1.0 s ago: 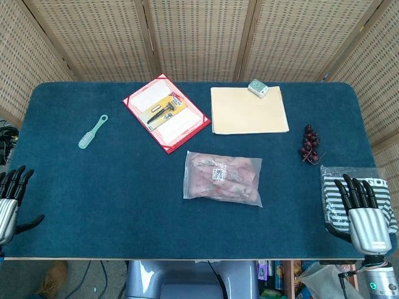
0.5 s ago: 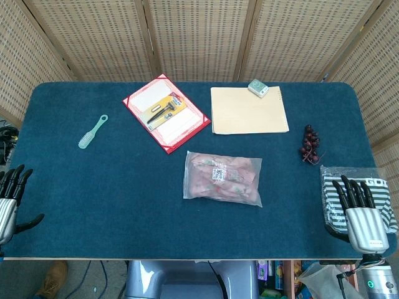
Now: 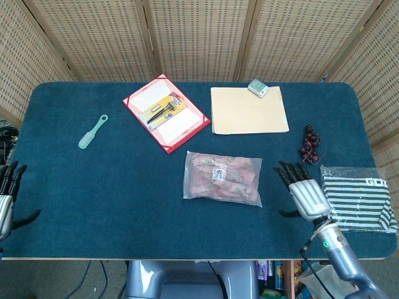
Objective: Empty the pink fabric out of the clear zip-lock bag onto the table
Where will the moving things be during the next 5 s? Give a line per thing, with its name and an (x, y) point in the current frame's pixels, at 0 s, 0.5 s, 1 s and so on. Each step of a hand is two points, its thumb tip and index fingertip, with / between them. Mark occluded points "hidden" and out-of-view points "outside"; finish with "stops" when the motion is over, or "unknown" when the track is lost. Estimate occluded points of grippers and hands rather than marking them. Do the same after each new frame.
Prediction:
clear zip-lock bag: (223, 178) (223, 178) (223, 178) (223, 179) (216, 181) (182, 176) (165, 178) (165, 177) (163, 177) (164, 176) (167, 175)
pink floral fabric: (223, 178) (223, 178) (223, 178) (223, 179) (216, 181) (181, 176) (164, 178) (164, 178) (163, 177) (163, 176) (166, 175)
left robot hand: (40, 211)/(26, 166) (37, 206)/(22, 162) (38, 205)/(24, 161) (39, 204)/(25, 160) (48, 202)/(36, 156) (80, 186)/(75, 138) (124, 179)/(131, 156) (128, 179)/(142, 153) (129, 178)/(144, 152) (132, 177)/(148, 151) (136, 176)/(151, 152)
right robot hand: (279, 211)/(274, 168) (243, 203)/(234, 163) (227, 196)/(221, 158) (232, 194)/(228, 161) (224, 192)/(223, 172) (194, 187)/(188, 164) (176, 189)/(171, 166) (176, 189)/(171, 166) (174, 190)/(170, 167) (174, 190)/(171, 167) (177, 188)/(174, 166)

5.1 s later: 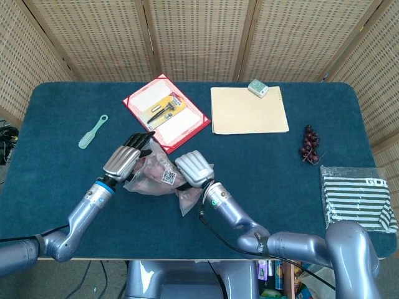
clear zip-lock bag: (168, 175) (176, 174) (185, 173) (185, 171) (183, 170) (183, 171) (182, 171) (181, 171) (180, 171) (181, 169) (226, 153)
pink floral fabric: (167, 175) (175, 174) (185, 172) (185, 170) (182, 170) (182, 170) (181, 170) (179, 170) (178, 169) (178, 168) (127, 141)
left robot hand: (137, 176)/(152, 153) (143, 174)/(157, 153) (156, 170)/(168, 150) (158, 166)/(170, 149) (157, 166)/(168, 149) (157, 167)/(167, 150) (156, 168)/(166, 150) (156, 167)/(166, 150) (154, 167)/(165, 150) (154, 159)/(160, 149) (99, 124)/(100, 112)
right robot hand: (178, 188)/(175, 166) (187, 186)/(184, 161) (229, 179)/(214, 136) (226, 190)/(215, 181) (204, 209)/(198, 209) (200, 201)/(192, 206) (195, 195)/(185, 204) (190, 193)/(182, 201) (192, 190)/(187, 196) (201, 187)/(195, 193) (257, 165)/(250, 171)

